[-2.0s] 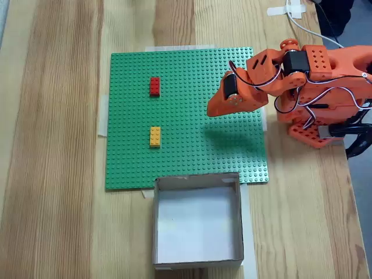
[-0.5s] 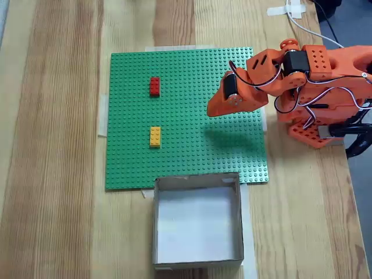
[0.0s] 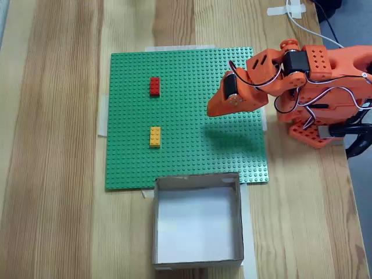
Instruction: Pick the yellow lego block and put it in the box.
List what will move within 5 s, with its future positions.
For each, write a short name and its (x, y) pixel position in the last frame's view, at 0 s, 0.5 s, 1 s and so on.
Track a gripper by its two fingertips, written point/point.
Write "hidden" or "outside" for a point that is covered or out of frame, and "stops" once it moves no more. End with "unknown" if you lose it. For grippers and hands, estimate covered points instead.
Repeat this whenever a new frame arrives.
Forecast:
gripper: (209, 114)/(209, 114) (209, 114)/(209, 114) (209, 115)/(209, 115) (209, 113)/(209, 113) (211, 109)/(211, 109) (208, 104)/(208, 104) (199, 102)/(199, 102) (182, 107)/(182, 107) (174, 119)/(165, 119) (171, 131)/(156, 130) (167, 137)/(153, 137)

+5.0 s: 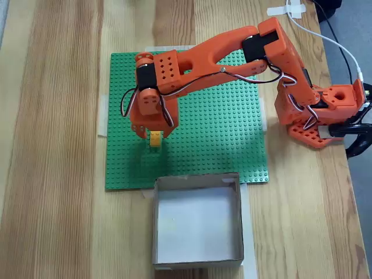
yellow lego block: (155, 137) (155, 137) (158, 136) (160, 136) (156, 124) (162, 126) (180, 161) (195, 200) (194, 212) hidden hidden
gripper: (167, 137)/(153, 137) (166, 138)/(152, 138) (165, 140)/(156, 140) (166, 140)/(159, 141) (164, 128)/(156, 128) (165, 125)/(157, 125) (181, 164)/(174, 166) (197, 197)/(190, 201) (198, 210)/(192, 215) (204, 218)/(198, 222) (208, 222)/(201, 226)

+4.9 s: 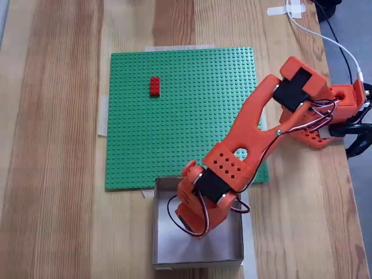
gripper: (207, 222)/(201, 226) (208, 223)/(199, 230) (189, 207)/(176, 213) (166, 158)/(162, 158) (157, 91)/(157, 91) (176, 83)/(176, 83) (195, 97)/(195, 97) (197, 103)/(197, 103) (199, 106)/(199, 106) (201, 110)/(201, 110) (203, 111)/(203, 111)

